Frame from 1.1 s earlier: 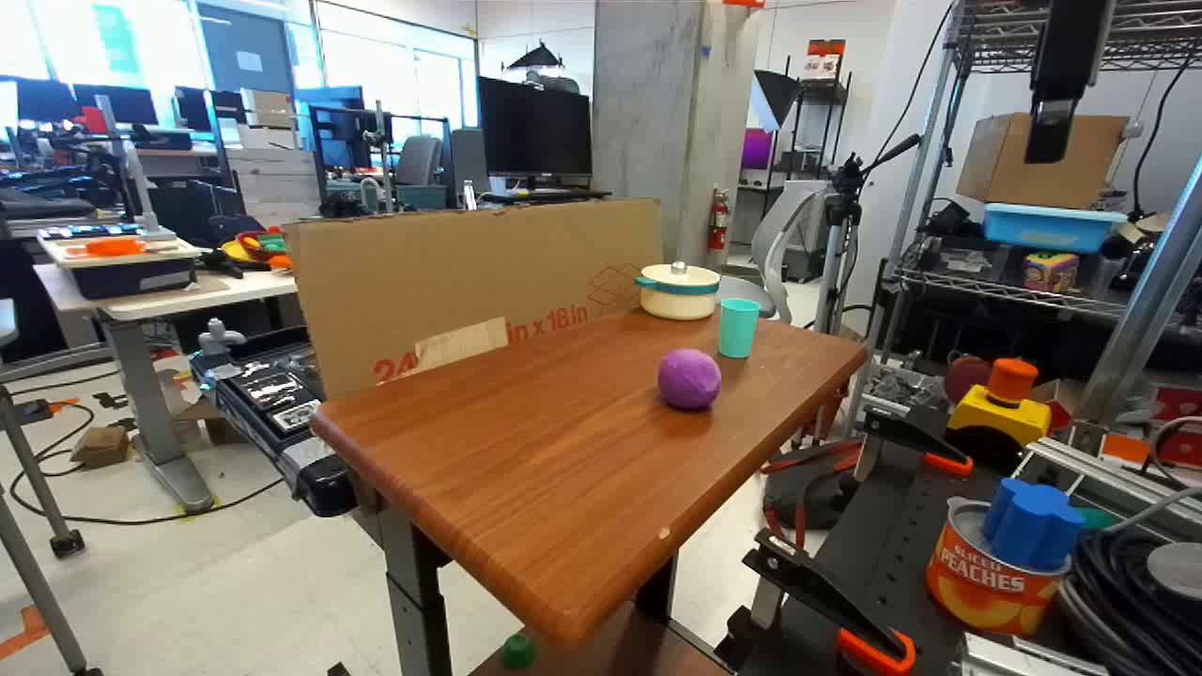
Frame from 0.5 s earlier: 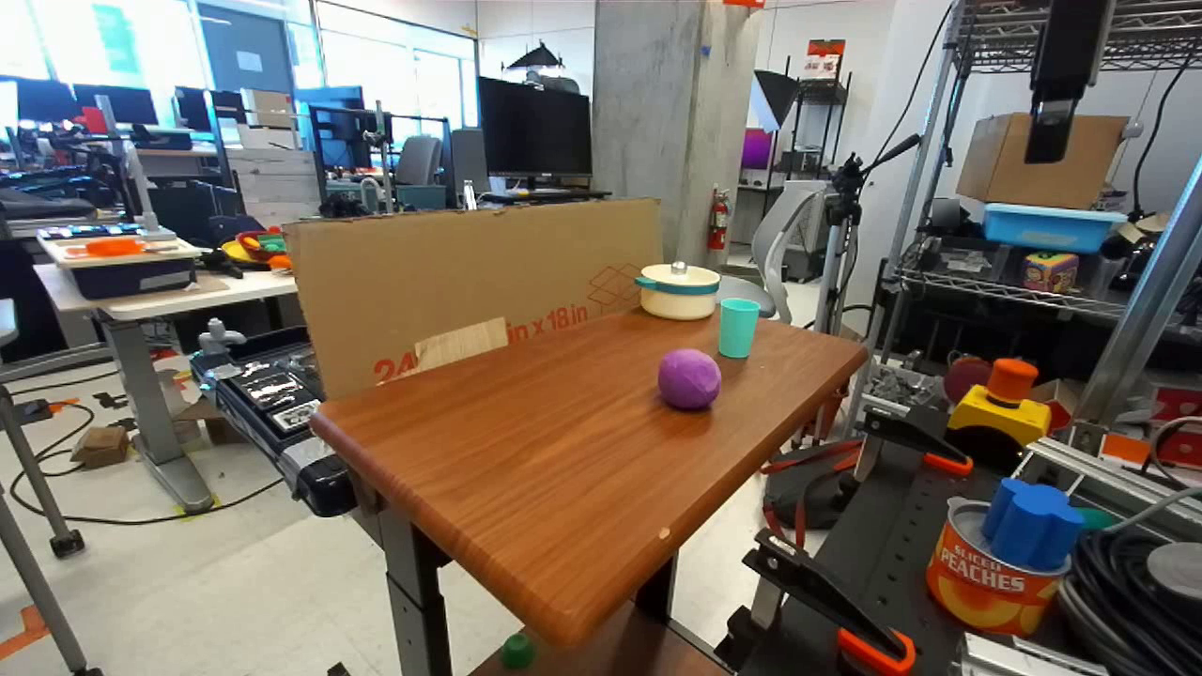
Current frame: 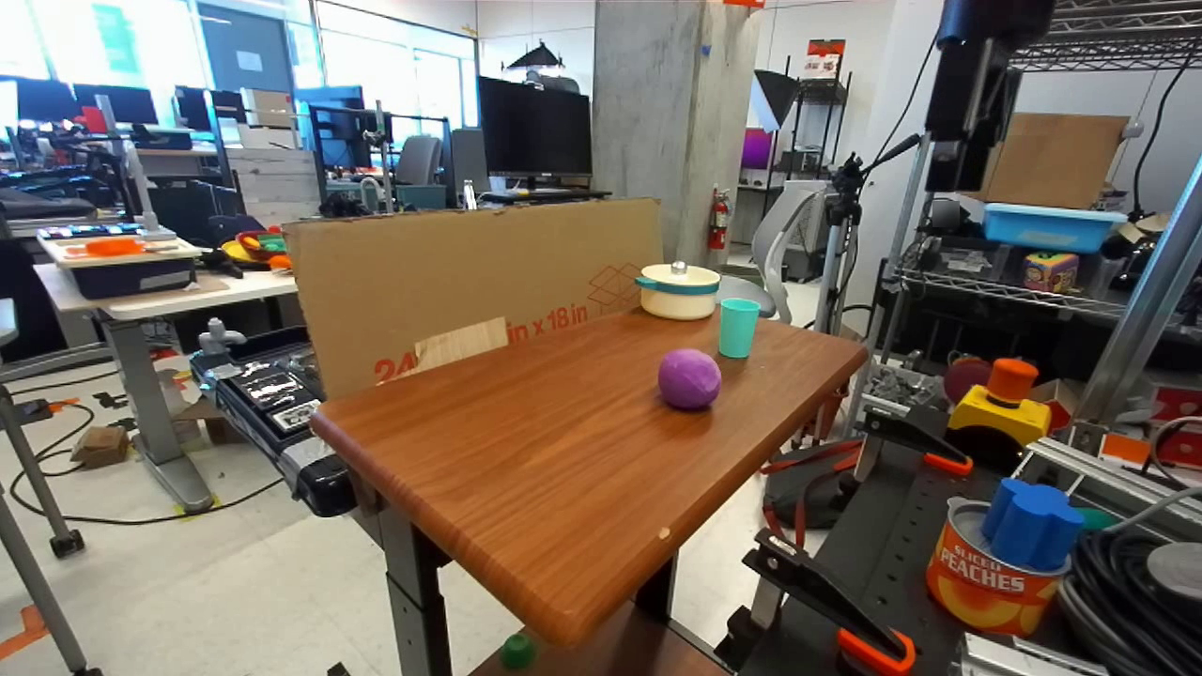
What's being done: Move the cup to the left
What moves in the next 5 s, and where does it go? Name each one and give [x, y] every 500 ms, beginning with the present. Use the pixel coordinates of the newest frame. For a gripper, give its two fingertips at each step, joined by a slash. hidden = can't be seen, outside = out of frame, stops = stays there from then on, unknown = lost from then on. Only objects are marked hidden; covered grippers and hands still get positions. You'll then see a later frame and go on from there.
teal plastic cup: [738, 327] [738, 327] [738, 327] [738, 327] [740, 327] [698, 297] [644, 280] [688, 366] [709, 382] [728, 394] [742, 402]
gripper: [967, 192]/[942, 194] [869, 249]/[829, 258] [804, 273]/[760, 285] [763, 294]/[717, 307] [749, 327]/[724, 336] [708, 301]/[683, 308] [654, 282]/[625, 286] [691, 365]/[665, 380] [734, 392]/[716, 414] [736, 392]/[722, 415] [742, 373]/[718, 415]

